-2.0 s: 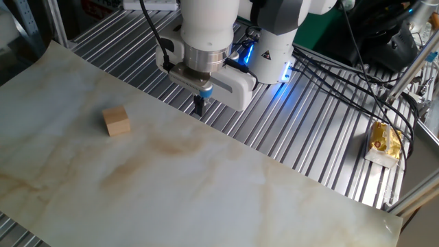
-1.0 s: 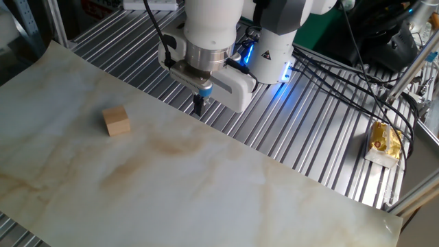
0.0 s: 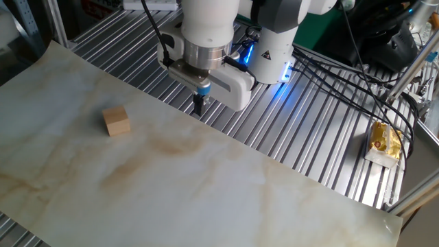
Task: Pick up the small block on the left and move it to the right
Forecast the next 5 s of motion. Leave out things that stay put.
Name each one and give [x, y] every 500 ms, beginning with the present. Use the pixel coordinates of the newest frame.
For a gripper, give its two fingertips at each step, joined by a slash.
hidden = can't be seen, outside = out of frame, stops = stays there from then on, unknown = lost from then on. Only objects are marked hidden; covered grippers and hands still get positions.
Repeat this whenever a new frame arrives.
gripper: [199, 113]/[199, 113] [198, 113]/[198, 113] [194, 111]/[194, 111] [185, 106]/[185, 106] [173, 102]/[173, 102] stops

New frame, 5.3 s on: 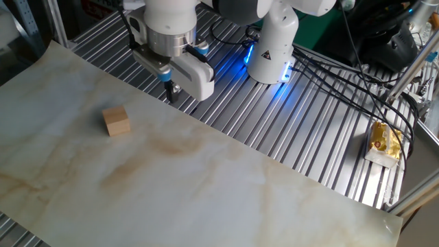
gripper: [172, 100]/[172, 100] [172, 100]/[172, 100] [171, 100]/[171, 100] [171, 100]/[171, 100] [171, 100]/[171, 100] [171, 100]/[171, 100] [168, 103]/[168, 103] [162, 103]/[162, 103] [152, 102]/[152, 102] [145, 101]/[145, 101] [136, 99]/[136, 99]

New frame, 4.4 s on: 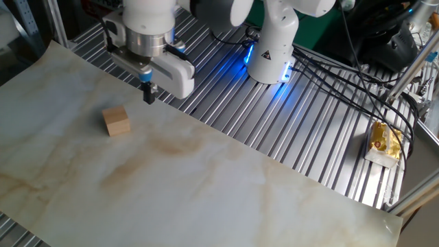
gripper: [148, 101]/[148, 101] [138, 99]/[138, 99] [126, 96]/[126, 96] [110, 92]/[110, 92] [100, 89]/[100, 89] [98, 89]/[98, 89] [92, 90]/[92, 90] stops

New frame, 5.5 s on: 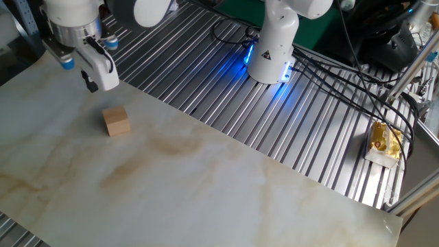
gripper: [93, 90]/[93, 90] [90, 89]/[90, 89] [82, 84]/[82, 84] [82, 82]/[82, 82] [86, 81]/[86, 81] [93, 79]/[93, 79] [94, 79]/[94, 79] [98, 84]/[98, 84] [99, 91]/[99, 91] [101, 98]/[101, 98] [102, 99]/[102, 99]

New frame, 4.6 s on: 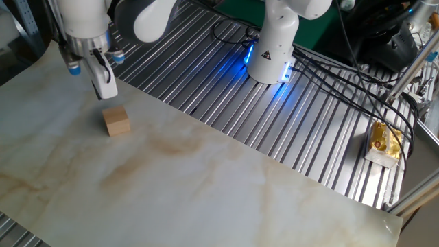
gripper: [101, 98]/[101, 98] [102, 100]/[102, 100] [102, 106]/[102, 106] [102, 106]/[102, 106] [102, 105]/[102, 105] [104, 105]/[104, 105] [104, 105]/[104, 105] [106, 105]/[106, 105] [114, 106]/[114, 106] [112, 110]/[112, 110] [112, 111]/[112, 111]

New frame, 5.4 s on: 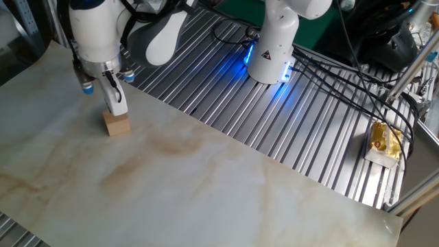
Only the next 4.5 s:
gripper: [113, 110]/[113, 110] [113, 110]/[113, 110] [113, 110]/[113, 110] [109, 101]/[117, 120] [110, 103]/[118, 124] [111, 104]/[118, 126] stops

